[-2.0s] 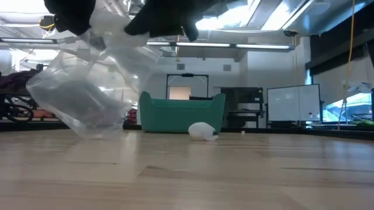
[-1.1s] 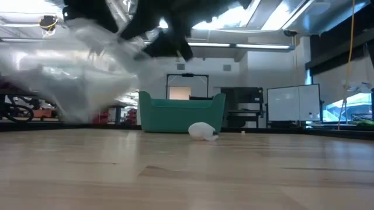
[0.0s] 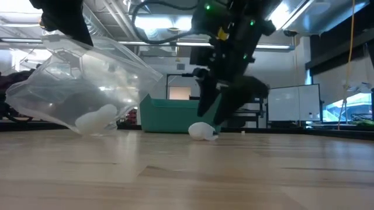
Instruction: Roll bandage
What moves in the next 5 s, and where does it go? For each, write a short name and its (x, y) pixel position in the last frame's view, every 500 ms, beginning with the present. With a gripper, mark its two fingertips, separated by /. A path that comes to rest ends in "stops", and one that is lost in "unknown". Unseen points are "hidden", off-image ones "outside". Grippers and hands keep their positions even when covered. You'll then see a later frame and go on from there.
clear zip bag: (85, 84) (85, 84) (86, 83) (88, 80) (89, 72) (81, 71) (81, 72) (80, 71) (80, 71) (90, 74) (119, 69)
white bandage roll: (96, 120) (96, 120) (100, 119) (105, 118) (106, 113) (89, 114) (94, 117) (96, 118) (97, 118) (108, 120) (146, 114)
white bandage roll: (202, 131) (200, 130) hidden hidden (128, 9) (106, 74) (93, 98) (90, 100) (91, 100) (103, 103) (143, 92)
robot's left gripper: (88, 51)/(88, 51) (88, 51)/(88, 51) (90, 50)/(90, 49) (101, 40)/(101, 40) (105, 23)/(105, 23) (107, 15)/(107, 15) (93, 30)/(93, 29) (87, 25)/(87, 25) (88, 25)/(88, 25) (94, 30)/(93, 28) (69, 6)/outside
robot's right gripper: (214, 126)/(200, 117) (211, 143)/(202, 138) (202, 95)/(201, 96) outside (136, 32)/(137, 35) (141, 46)/(145, 51) (168, 11)/(167, 23) (172, 36)/(173, 49) (155, 51)/(157, 59) (154, 58)/(155, 59) (184, 38)/(184, 38)

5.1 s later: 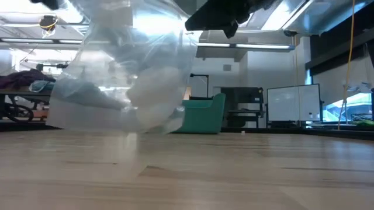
clear zip bag: (127, 67) (126, 68) (126, 68) (129, 63) (152, 50) (156, 47) (152, 55) (119, 61) (112, 64) stops
white bandage roll: (157, 111) (144, 114) (144, 113) (150, 103) (175, 75) (175, 68) (167, 82) (128, 106) (116, 113) stops
white bandage roll: (154, 88) (142, 92) (143, 91) (148, 77) (175, 57) (174, 52) (165, 65) (130, 83) (120, 88) stops
robot's left gripper: (55, 10)/outside (81, 18)/(74, 5) (95, 31)/(92, 25) (102, 27)/(102, 26) (127, 8)/(128, 7) outside outside (92, 6)/(91, 5) (82, 3)/(81, 1) stops
robot's right gripper: (185, 30)/(185, 31) (185, 32)/(186, 33) (185, 31)/(185, 32) (228, 24)/(228, 32) outside/(137, 4) (131, 23)/(136, 27) (131, 44)/(133, 46) outside outside outside outside

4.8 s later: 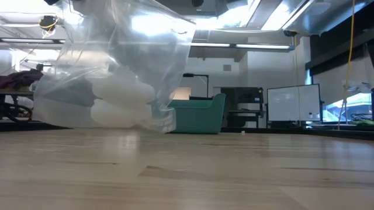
clear zip bag: (115, 63) (111, 65) (108, 66) (106, 66) (106, 67) (107, 68) (107, 69) (107, 71) stops
white bandage roll: (121, 113) (114, 115) (109, 116) (106, 118) (107, 119) (108, 120) (110, 122) (112, 124) stops
white bandage roll: (123, 88) (117, 90) (113, 92) (110, 93) (111, 94) (112, 96) (113, 98) (115, 100) (115, 100) (116, 99) (118, 98)
robot's left gripper: (81, 3)/(80, 1) (81, 3)/(80, 1) (81, 3)/(80, 1) (79, 2)/(77, 0) (78, 2)/(77, 0) (73, 2)/(72, 0) (72, 7)/(70, 5) (71, 8)/(70, 6) (71, 7)/(70, 5) (69, 7)/(68, 5) (67, 6)/(64, 2)
robot's right gripper: outside outside outside outside outside outside outside outside outside outside/(94, 7) (94, 9)/(95, 10)

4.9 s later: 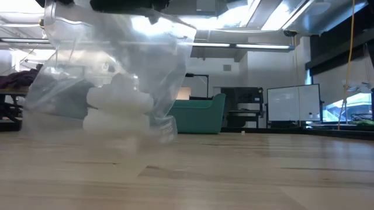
clear zip bag: (107, 73) (103, 70) (103, 70) (98, 69) (89, 67) (84, 65) stops
white bandage roll: (116, 124) (108, 120) (108, 120) (102, 119) (94, 118) (87, 116) (81, 115) stops
white bandage roll: (120, 98) (112, 96) (112, 96) (109, 96) (102, 96) (95, 94) (90, 93) stops
robot's left gripper: (69, 7)/(67, 5) outside (69, 4)/outside outside outside outside outside outside stops
robot's right gripper: (93, 7)/(94, 9) (96, 6)/(96, 6) (96, 6)/(96, 6) outside/(95, 1) outside outside outside outside outside outside outside

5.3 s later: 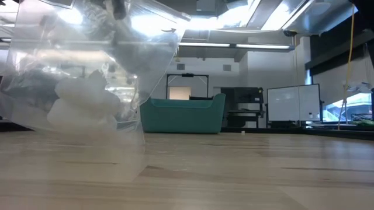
clear zip bag: (82, 64) (78, 64) (69, 69) (70, 69) (70, 72) (65, 88) (73, 91) (76, 93) (84, 96) (84, 100) (89, 98)
white bandage roll: (82, 116) (80, 117) (70, 121) (71, 121) (70, 124) (63, 132) (64, 133) (66, 134) (76, 133) (75, 133) (78, 132)
white bandage roll: (88, 94) (87, 94) (79, 97) (80, 97) (79, 99) (79, 105) (85, 121) (87, 122) (97, 125) (98, 125) (105, 124)
robot's left gripper: outside outside outside outside outside outside outside (66, 20)/(60, 8) (77, 28)/(77, 28) (72, 40)/(72, 40) (53, 47)/(53, 47)
robot's right gripper: outside outside outside outside outside (63, 4)/(66, 7) (65, 8)/(67, 11) (67, 11)/(69, 14) (76, 23)/(78, 25) (109, 57)/(111, 58) (173, 74)/(173, 74)

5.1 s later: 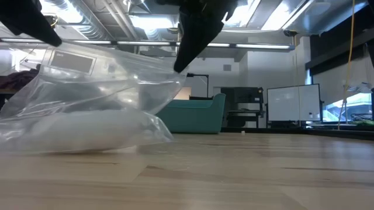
clear zip bag: (90, 98) (96, 95) (138, 66) (172, 74) (201, 82) (204, 91) (207, 94) (208, 98) stops
white bandage roll: (79, 132) (93, 134) (158, 110) (182, 104) (201, 102) (202, 111) (203, 114) (204, 119) stops
white bandage roll: (106, 124) (116, 127) (161, 92) (186, 93) (206, 95) (205, 105) (207, 108) (207, 112) stops
robot's left gripper: (53, 47)/(53, 47) (54, 37)/(54, 37) (49, 19)/(44, 9) (39, 17)/(33, 6) (39, 18)/(33, 6) (36, 8)/outside outside outside outside (83, 6)/outside outside
robot's right gripper: (180, 72)/(180, 73) (183, 65)/(183, 66) (196, 22)/(196, 23) (210, 32)/(210, 32) (208, 58)/(209, 58) (213, 73)/(214, 73) (226, 73)/(227, 73) (222, 74)/(227, 75) (221, 46)/(231, 48) (227, 8)/(229, 16) (239, 5)/(239, 6)

